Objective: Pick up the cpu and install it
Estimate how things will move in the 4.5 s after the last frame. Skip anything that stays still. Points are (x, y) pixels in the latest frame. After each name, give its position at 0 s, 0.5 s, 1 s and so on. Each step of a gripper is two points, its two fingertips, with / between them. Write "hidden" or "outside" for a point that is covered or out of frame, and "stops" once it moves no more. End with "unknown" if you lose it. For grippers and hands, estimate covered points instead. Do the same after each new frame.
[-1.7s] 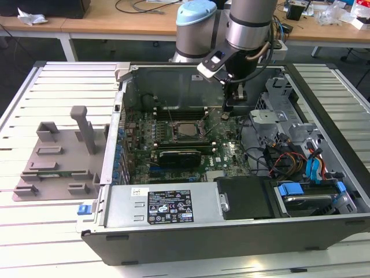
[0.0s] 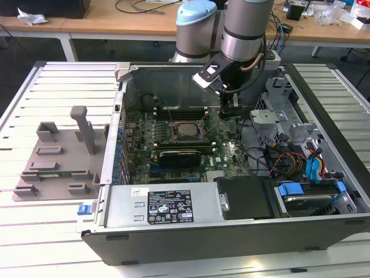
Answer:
metal CPU socket load plate: (210, 121) (209, 121) (207, 121) (206, 120) (204, 120) (203, 120) (201, 121) (196, 124) (191, 128) (188, 130)
gripper: (223, 117)/(223, 117) (222, 118)/(222, 117) (219, 118)/(219, 117) (216, 118)/(216, 118) (213, 118)/(213, 118) (210, 118)/(210, 118) (208, 118)/(208, 118) (205, 118)/(205, 118) (204, 118)/(204, 118) (201, 118)/(201, 118)

